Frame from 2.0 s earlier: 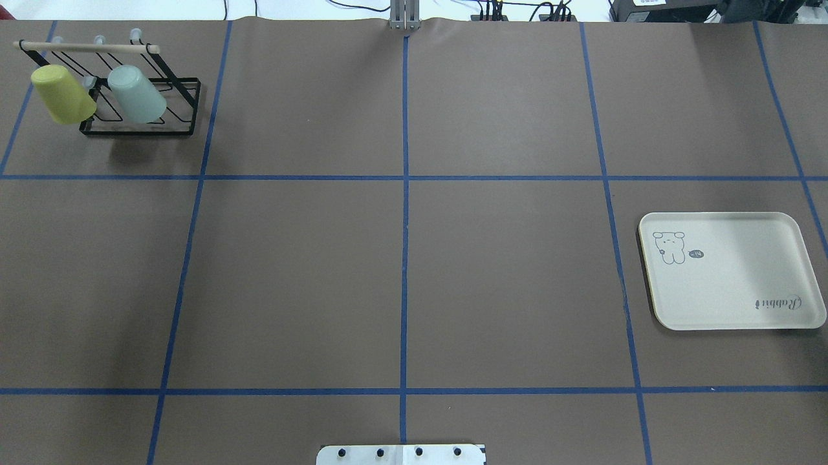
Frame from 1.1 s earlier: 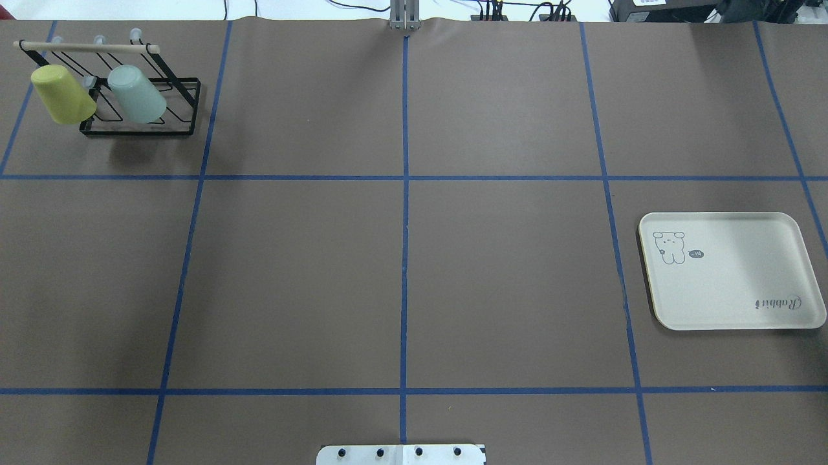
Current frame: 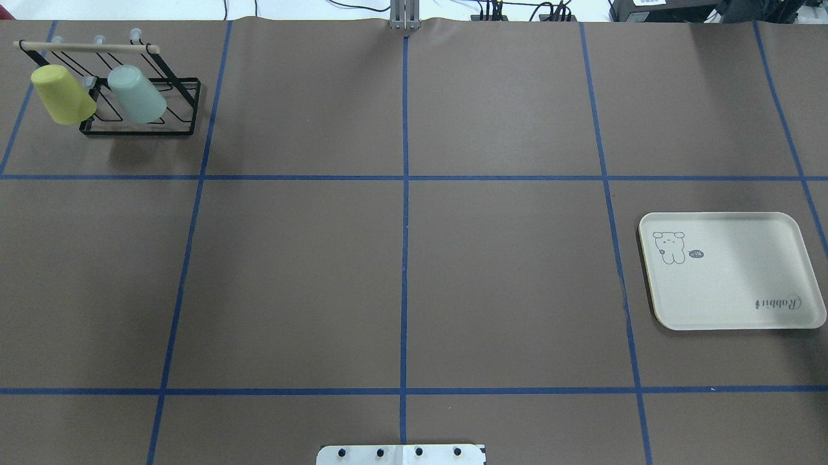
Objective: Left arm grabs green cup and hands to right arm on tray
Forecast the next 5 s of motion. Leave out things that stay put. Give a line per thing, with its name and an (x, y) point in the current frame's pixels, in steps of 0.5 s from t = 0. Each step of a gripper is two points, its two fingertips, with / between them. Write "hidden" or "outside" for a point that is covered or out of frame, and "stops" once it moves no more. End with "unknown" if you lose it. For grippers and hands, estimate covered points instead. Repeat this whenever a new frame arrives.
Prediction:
robot's left gripper: outside outside outside outside (10, 68)/(51, 83) (66, 79)/(109, 88) (92, 77)/(139, 85) (97, 75)/(146, 85) (102, 79)/(151, 90) (105, 79)/(154, 90) (109, 78)/(158, 89)

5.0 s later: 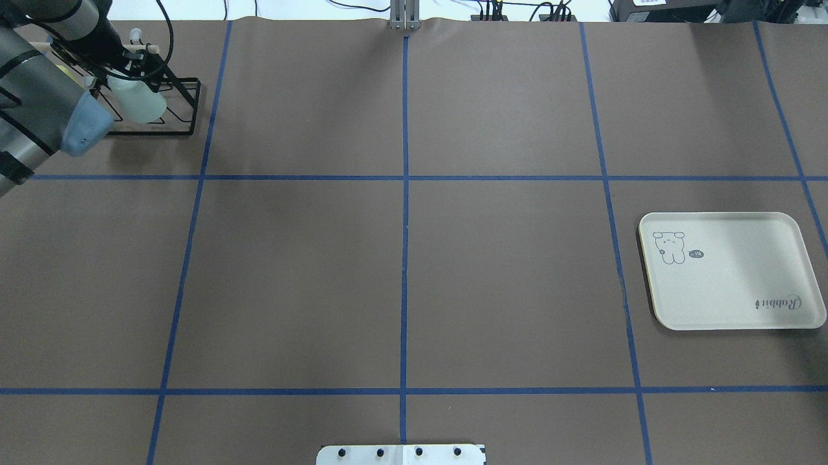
pale green cup: (136, 94) (136, 94) (136, 94) (136, 94) (134, 88) (132, 82) (120, 71) (120, 65) (152, 72) (187, 83) (250, 118)
robot's left gripper: (109, 78)/(158, 89) (110, 80)/(158, 91) (111, 82)/(157, 94) (113, 84)/(155, 95) (119, 85)/(153, 94) (113, 75)/(147, 84) (96, 57)/(134, 67) (76, 43)/(119, 53) (99, 48)/(141, 53) (161, 75)/(200, 72) (223, 114)/(262, 104)
robot's right gripper: outside outside outside outside outside outside outside outside outside (805, 147)/outside (746, 135)/(783, 143)

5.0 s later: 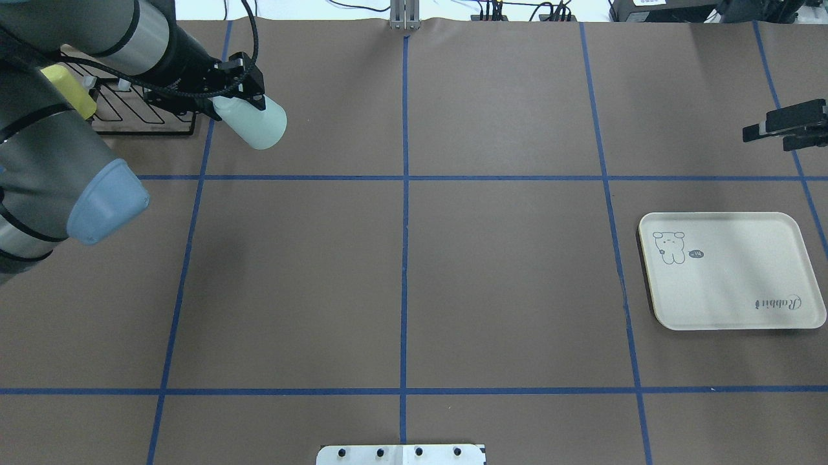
pale green cup: (250, 118) (294, 135) (338, 149) (376, 143) (396, 137) (419, 128) (436, 130) (447, 138) (453, 151) (458, 153) (463, 154)
robot's left gripper: (223, 114)/(262, 104) (269, 138)/(306, 118) (311, 152)/(345, 126) (345, 150)/(375, 118) (367, 147)/(393, 111) (389, 139)/(414, 94) (404, 141)/(429, 91) (414, 151)/(440, 101) (420, 164)/(447, 116) (427, 177)/(455, 130) (428, 178)/(456, 131)
robot's right gripper: (746, 135)/(783, 143) (709, 104)/(737, 125) (661, 73)/(680, 106) (601, 90)/(611, 125) (568, 109)/(565, 147) (559, 91)/(537, 145) (545, 113)/(511, 168) (528, 109)/(491, 167) (527, 95)/(487, 157) (519, 93)/(484, 149) (498, 104)/(481, 132)

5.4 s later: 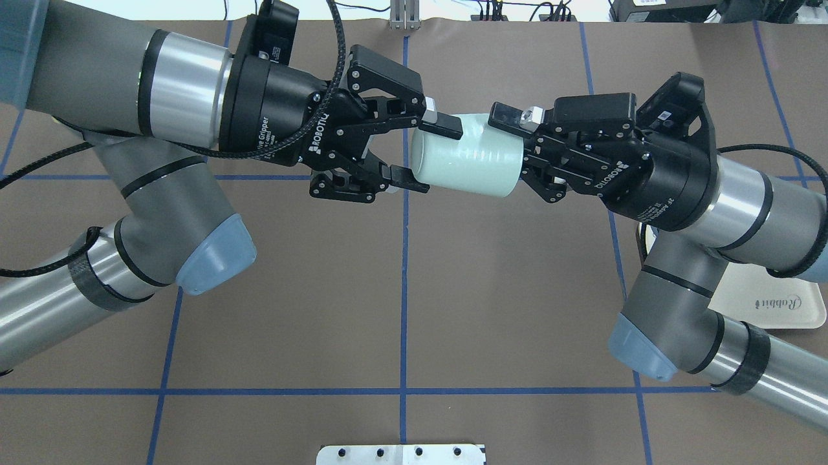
pale green cup: (467, 155) (477, 153) (487, 150) (482, 144) (490, 144) (547, 150) (620, 159) (683, 177) (715, 195) (737, 218) (757, 234)
robot's left gripper: (430, 178)/(458, 130) (435, 175)/(466, 124) (416, 167)/(455, 99) (385, 167)/(421, 109) (343, 144)/(383, 101) (278, 110)/(325, 84) (200, 103)/(249, 95) (100, 107)/(149, 118) (9, 120)/(52, 142) outside outside
robot's right gripper: (491, 110)/(483, 125) (490, 113)/(484, 124) (498, 123)/(496, 126) (487, 118)/(486, 120) (486, 126)/(487, 127) (526, 135)/(528, 136) (597, 148)/(600, 148) (654, 170)/(657, 170) (690, 195)/(692, 195) (716, 218)/(718, 218) (733, 235)/(735, 235)

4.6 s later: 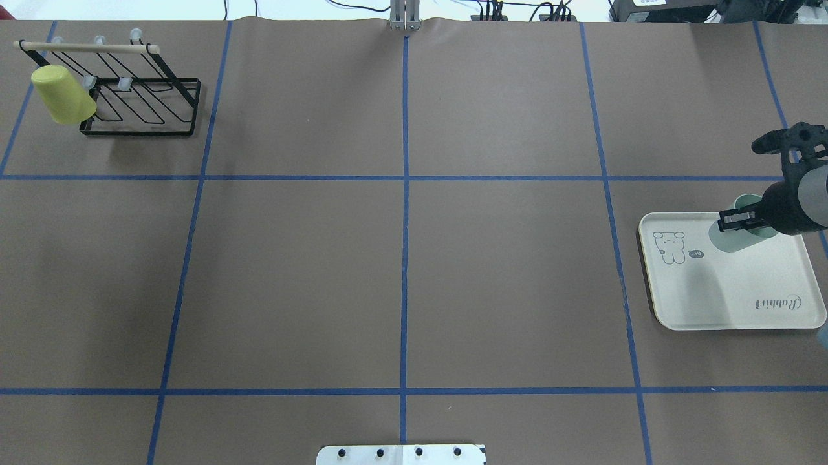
pale green cup: (743, 225) (759, 233) (756, 234) (747, 239) (743, 241) stops
robot's right gripper: (721, 224)/(723, 224) (736, 236)/(738, 235) (740, 232)/(742, 232) (723, 238)/(732, 238) (710, 237)/(752, 235) (753, 224)/(804, 219) outside outside outside outside outside

